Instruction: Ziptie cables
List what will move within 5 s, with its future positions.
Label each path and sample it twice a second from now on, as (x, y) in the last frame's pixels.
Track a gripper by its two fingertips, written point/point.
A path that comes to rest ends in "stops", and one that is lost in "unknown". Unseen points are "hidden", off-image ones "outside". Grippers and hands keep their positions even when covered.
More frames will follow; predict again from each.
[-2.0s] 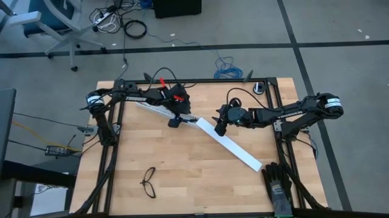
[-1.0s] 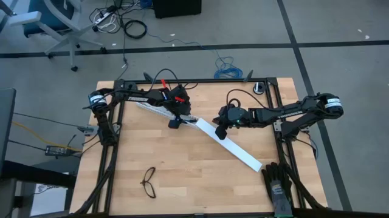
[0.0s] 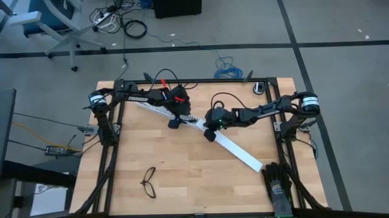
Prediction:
robot's left gripper: (190, 115)/(187, 124) (190, 116)/(187, 124) (191, 119)/(187, 126) (191, 117)/(187, 125) (191, 117)/(187, 125) (191, 118)/(187, 125) (191, 117)/(187, 125) (193, 115)/(189, 124) (195, 116)/(191, 125) (197, 117)/(194, 126) (199, 118)/(195, 126)

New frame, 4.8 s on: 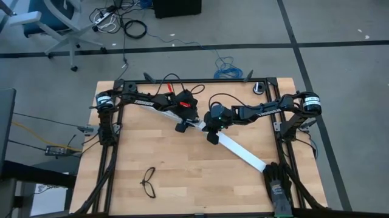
white duct cover strip: (233, 146) (222, 152) (212, 158) (213, 158) (214, 159) (217, 158) (224, 158) stops
white slotted cable duct with cable and zip tie: (174, 114) (173, 114) (173, 113) (173, 113) (173, 113) (172, 109) (170, 107) stops
robot's left gripper: (199, 117)/(195, 127) (199, 119)/(196, 126) (199, 119)/(196, 126) (199, 119)/(196, 126) (199, 118)/(196, 125) (200, 113)/(198, 120) (197, 107)/(196, 114) (197, 106)/(197, 114) (199, 103)/(198, 114) (204, 110)/(202, 121) (206, 124)/(203, 135)
robot's right gripper: (202, 130)/(202, 130) (205, 125)/(205, 125) (202, 123)/(202, 123) (203, 123)/(203, 123) (206, 124)/(206, 124) (228, 129)/(230, 127) (223, 136)/(226, 134) (220, 139)/(223, 137) (220, 142)/(223, 141) (220, 145)/(223, 144) (224, 149)/(227, 147)

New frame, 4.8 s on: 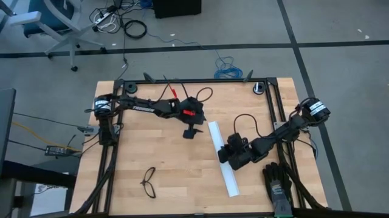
white duct cover strip: (223, 159) (223, 159) (223, 159) (223, 159) (222, 158) (221, 155) (220, 150) (219, 149) (216, 149) (210, 150) (208, 149)
robot's left gripper: (206, 120)/(203, 131) (204, 128)/(203, 140) (192, 136)/(191, 149) (189, 137)/(188, 149) (189, 137)/(187, 150) (189, 137)/(187, 150) (189, 135)/(188, 148) (189, 133)/(188, 146) (188, 134)/(187, 146) (197, 137)/(196, 148) (202, 138)/(202, 143)
robot's right gripper: (221, 147)/(224, 146) (226, 155)/(229, 153) (220, 166)/(223, 164) (217, 160)/(220, 158) (215, 157)/(219, 155) (216, 154)/(216, 154) (214, 150)/(214, 150) (214, 149)/(214, 149) (212, 149)/(212, 149) (204, 151)/(204, 151) (204, 150)/(204, 150)

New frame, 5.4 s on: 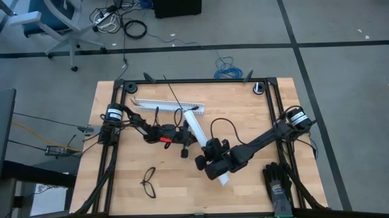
white duct cover strip: (206, 147) (202, 144) (203, 144) (205, 144) (205, 144) (205, 146) (201, 148) (194, 151) (194, 151) (194, 151) (203, 152)
robot's left gripper: (202, 140)/(202, 140) (206, 142)/(206, 142) (207, 141)/(207, 141) (207, 141)/(207, 141) (206, 140)/(206, 140) (205, 141)/(205, 141) (204, 145)/(204, 145) (204, 145)/(204, 145) (195, 134)/(195, 134) (172, 146)/(172, 146) (187, 160)/(187, 160)
robot's right gripper: (202, 148)/(202, 148) (198, 145)/(198, 145) (199, 144)/(199, 144) (197, 145)/(200, 143) (210, 146)/(212, 144) (209, 146)/(209, 146) (208, 146)/(208, 146) (213, 143)/(213, 143) (219, 146)/(219, 146) (219, 146)/(219, 146) (228, 146)/(228, 146)

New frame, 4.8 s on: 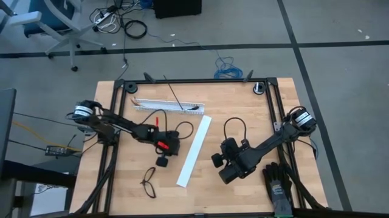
white duct cover strip: (194, 151) (215, 153) (219, 153) (219, 153) (221, 151) (235, 142) stops
robot's left gripper: (177, 156)/(177, 156) (213, 158)/(213, 158) (225, 140)/(225, 140) (204, 157)/(204, 157) (215, 170)/(215, 170) (229, 149)/(229, 149) (206, 138)/(206, 138) (187, 131)/(187, 133) (187, 132)/(187, 139) (188, 121)/(189, 128) (188, 117)/(189, 125)
robot's right gripper: (223, 145)/(223, 145) (237, 150)/(237, 150) (239, 156)/(239, 156) (239, 155)/(239, 155) (239, 156)/(239, 156) (240, 154)/(240, 154) (236, 144)/(237, 144) (231, 130)/(237, 127) (220, 120)/(225, 116) (225, 123)/(229, 119) (222, 125)/(227, 118)

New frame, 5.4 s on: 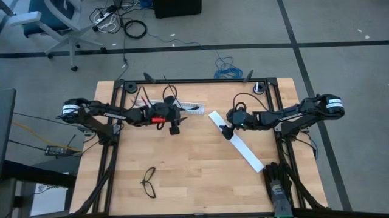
robot's left gripper: (186, 110)/(187, 117) (188, 105)/(188, 112) (194, 92)/(196, 99) (196, 94)/(198, 103) (197, 96)/(199, 106) (192, 98)/(193, 107) (197, 100)/(197, 109) (195, 103)/(195, 111) stops

